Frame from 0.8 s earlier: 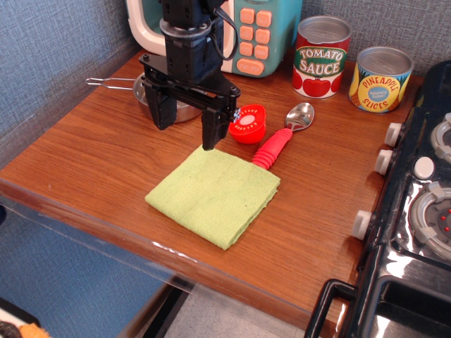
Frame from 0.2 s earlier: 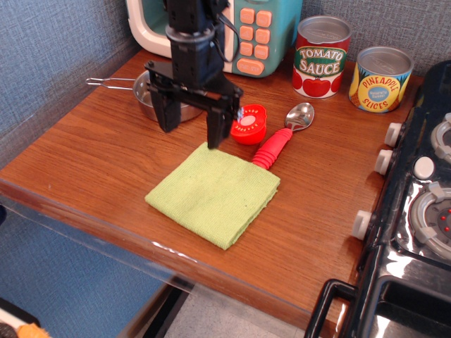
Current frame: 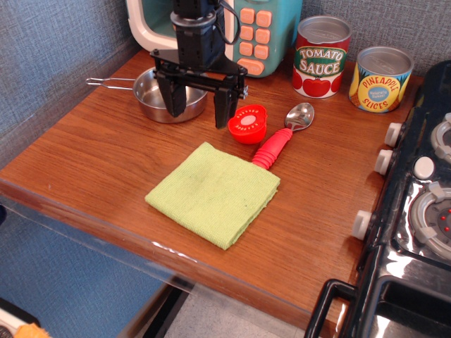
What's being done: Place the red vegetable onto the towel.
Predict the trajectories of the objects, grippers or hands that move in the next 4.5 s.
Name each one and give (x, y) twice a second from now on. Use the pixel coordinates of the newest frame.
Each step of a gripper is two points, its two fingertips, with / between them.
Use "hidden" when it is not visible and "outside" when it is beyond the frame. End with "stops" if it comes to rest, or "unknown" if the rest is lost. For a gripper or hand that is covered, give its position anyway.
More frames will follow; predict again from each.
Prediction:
red toy tomato half: (247, 125) (247, 125) (250, 125) (245, 122) (240, 120) (237, 115) (221, 151) (198, 175) (194, 178) (194, 176)
black robot gripper: (177, 115)/(221, 127) (199, 111)/(244, 119) (221, 116)/(266, 124) (219, 118)/(261, 126) (217, 120)/(255, 128) (217, 118)/(253, 127) (200, 151)/(237, 167) (178, 175)/(213, 189) (177, 166)/(221, 183) (173, 108)/(224, 124)

